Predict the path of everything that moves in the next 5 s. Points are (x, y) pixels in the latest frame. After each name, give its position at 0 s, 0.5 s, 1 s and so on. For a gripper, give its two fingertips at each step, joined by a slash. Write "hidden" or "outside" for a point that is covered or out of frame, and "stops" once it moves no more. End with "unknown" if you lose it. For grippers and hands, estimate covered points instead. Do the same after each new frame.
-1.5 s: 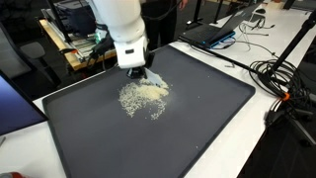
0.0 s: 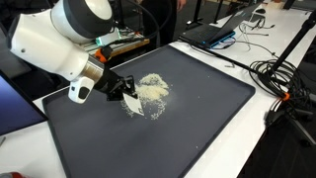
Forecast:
white plastic scraper: (133, 103) (129, 104) (126, 103) (124, 96) (118, 90) (114, 72) (126, 59) (146, 49) (156, 54) (158, 66) (160, 70)
gripper: (135, 98)/(135, 98) (132, 100)/(133, 100) (130, 98)/(130, 98) (128, 92)/(128, 92) (122, 88)/(123, 87) (113, 73)/(113, 72) (123, 58)/(124, 57) (141, 53)/(141, 53) (152, 57)/(152, 57) (154, 69)/(154, 69) (155, 71)/(156, 71)

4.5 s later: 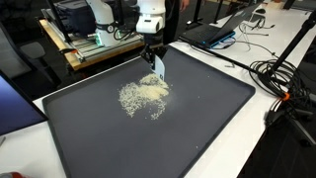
white plastic scraper: (159, 67) (161, 70) (163, 74) (162, 80) (163, 84) (164, 86) (170, 83) (174, 81) (170, 81) (166, 68) (175, 49)
gripper: (154, 69)/(154, 69) (156, 71)/(156, 71) (158, 75)/(159, 75) (157, 81)/(158, 81) (158, 86)/(159, 86) (159, 86)/(160, 86) (166, 83)/(166, 83) (172, 81)/(172, 80) (165, 83)/(166, 82) (161, 73)/(161, 73) (171, 54)/(171, 54)

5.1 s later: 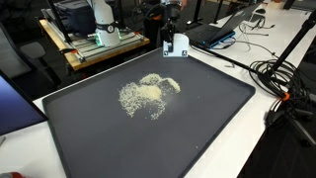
white plastic scraper: (176, 46) (180, 39) (181, 40) (181, 42) (180, 44) (179, 44) (176, 44) (171, 44) (166, 45) (162, 46) (157, 47)
gripper: (172, 52)/(172, 52) (177, 44)/(177, 44) (179, 43)/(179, 43) (179, 45)/(179, 45) (177, 49)/(177, 49) (176, 49)/(176, 48) (173, 49)/(173, 49) (167, 48)/(167, 48) (163, 49)/(163, 49) (159, 50)/(159, 50) (152, 52)/(153, 51)

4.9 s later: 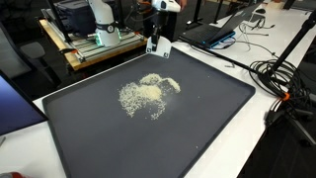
white plastic scraper: (159, 47) (154, 48) (150, 49) (143, 53) (136, 56) (133, 58) (130, 60) (128, 62) (126, 63) (118, 64) (110, 65)
gripper: (154, 51)/(154, 51) (148, 53)/(148, 53) (145, 54)/(145, 54) (137, 58)/(138, 58) (131, 59)/(131, 59) (128, 59)/(129, 59) (127, 62)/(128, 62) (124, 66)/(124, 66) (126, 67)/(126, 67) (120, 67)/(121, 66) (112, 69)/(113, 68)

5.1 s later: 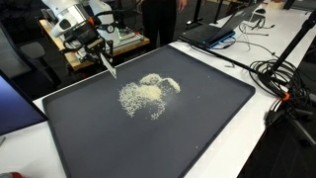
white plastic scraper: (108, 65) (116, 65) (112, 71) (109, 76) (108, 78) (106, 75) (112, 66) (126, 60) (137, 60) (141, 66) (145, 74)
gripper: (112, 69)/(113, 68) (119, 67)/(120, 66) (116, 71)/(117, 70) (114, 73)/(114, 73) (116, 77)/(116, 77) (111, 76)/(111, 75) (115, 69)/(116, 69) (126, 64)/(127, 63) (138, 60)/(139, 60) (144, 65)/(144, 65) (144, 77)/(144, 76)

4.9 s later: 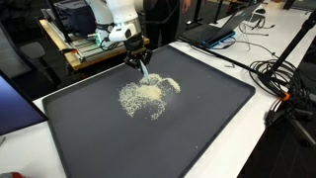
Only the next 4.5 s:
white plastic scraper: (144, 70) (146, 80) (147, 86) (145, 89) (142, 92) (137, 95) (134, 97) (130, 99) (126, 101) (122, 103)
gripper: (143, 74)/(144, 74) (145, 82)/(145, 82) (145, 87)/(146, 87) (144, 88)/(144, 88) (140, 90)/(140, 90) (135, 93)/(136, 93) (132, 95)/(132, 95) (129, 96)/(130, 96) (127, 97)/(128, 97) (124, 99)/(124, 99)

